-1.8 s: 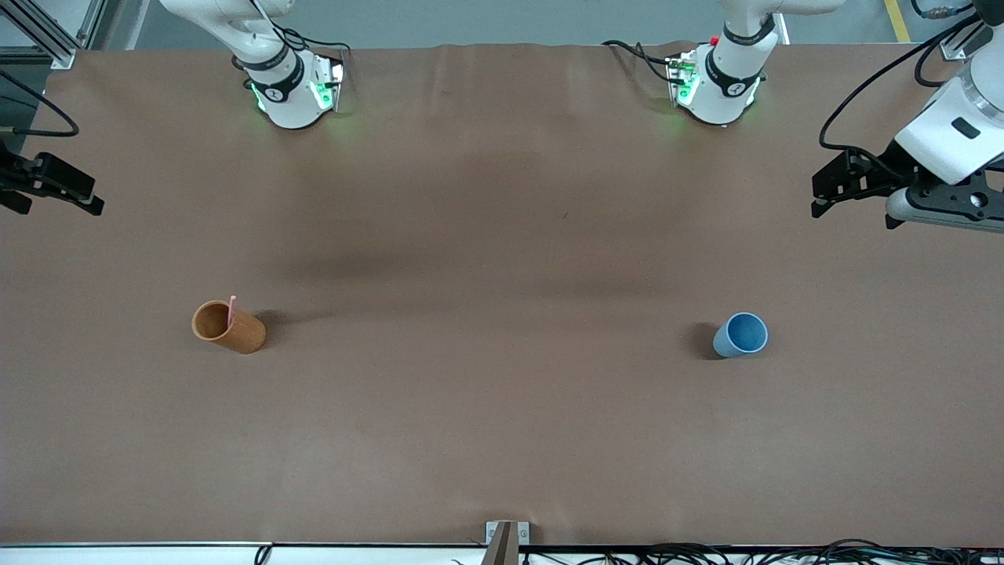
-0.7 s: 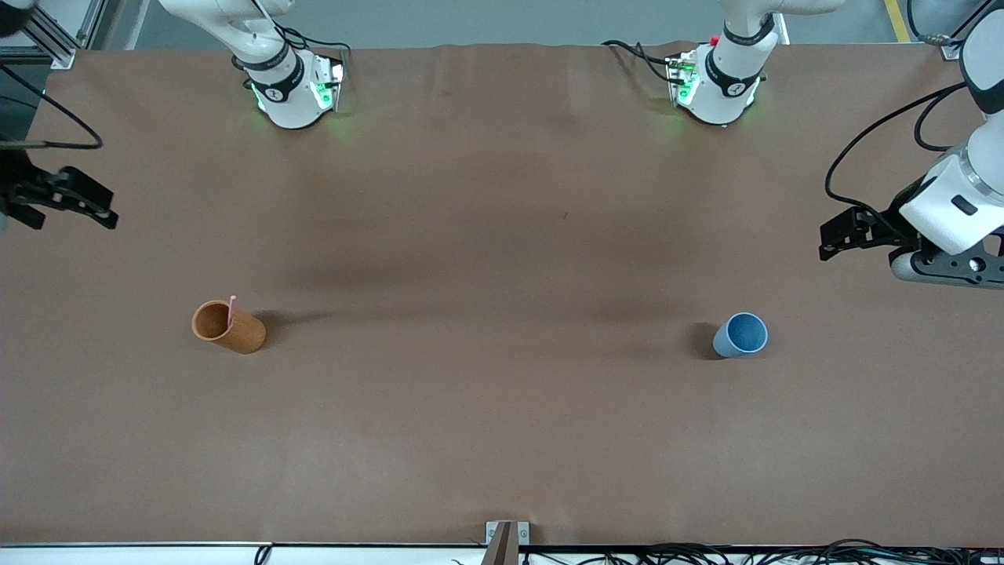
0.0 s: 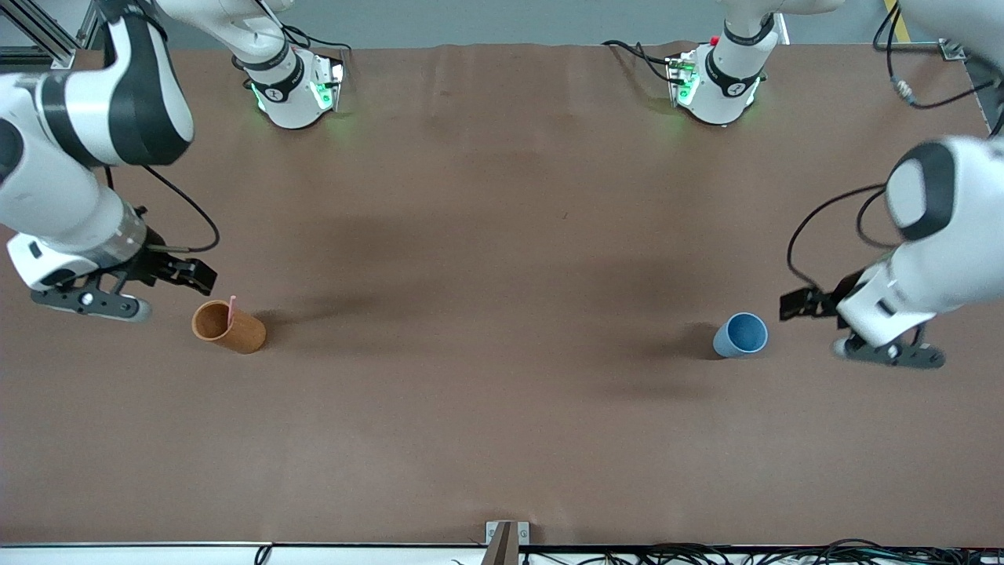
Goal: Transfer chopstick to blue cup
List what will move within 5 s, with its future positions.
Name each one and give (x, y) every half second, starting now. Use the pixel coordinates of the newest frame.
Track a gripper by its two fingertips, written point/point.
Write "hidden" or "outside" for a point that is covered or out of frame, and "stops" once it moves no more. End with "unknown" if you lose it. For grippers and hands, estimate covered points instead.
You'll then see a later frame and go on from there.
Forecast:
pink chopstick: (231, 319) (231, 319) hidden hidden hidden hidden hidden (191, 302) (235, 273) (324, 254) (399, 256)
blue cup: (740, 336) (740, 336) (740, 333) (739, 331) (739, 334) (723, 339) (605, 303) (521, 279) (516, 292) stops
robot's left gripper: (784, 314)/(837, 322) (744, 356)/(789, 360) (743, 350)/(787, 354) (745, 335)/(788, 339) (745, 341)/(765, 343) (750, 345)/(752, 345) (600, 293)/(602, 293) (535, 275)/(537, 274) (531, 288)/(533, 288) (528, 291)/(534, 289) (525, 296)/(559, 286)
robot's right gripper: (155, 280)/(206, 289) (190, 290)/(233, 299) (221, 297)/(251, 301) (220, 302)/(233, 304) (222, 300)/(234, 302) (220, 301)/(226, 302) (191, 298)/(197, 299) (154, 266)/(162, 267) (195, 239)/(202, 240) (294, 218)/(301, 218) (381, 215)/(387, 216)

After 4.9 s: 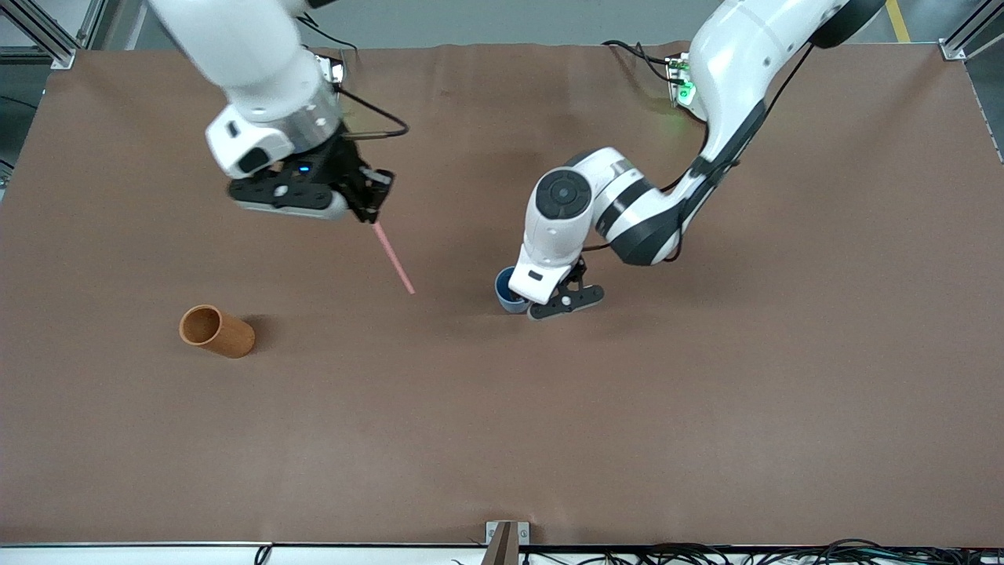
pink chopstick: (394, 256) (442, 253) (490, 251) (514, 255) (510, 262) stops
robot's left gripper: (525, 297)/(554, 288) (619, 282)/(675, 272) (782, 266)/(847, 270) (842, 207)/(914, 215) (831, 207)/(901, 215) stops
robot's right gripper: (369, 217)/(376, 218) (456, 207)/(462, 208) (494, 211)/(500, 212) (509, 227)/(515, 227) (506, 240)/(515, 240) (464, 256)/(509, 261) (319, 246)/(377, 258) (139, 235)/(198, 245) (88, 193)/(147, 202) (35, 174)/(101, 184) (32, 191)/(99, 198)

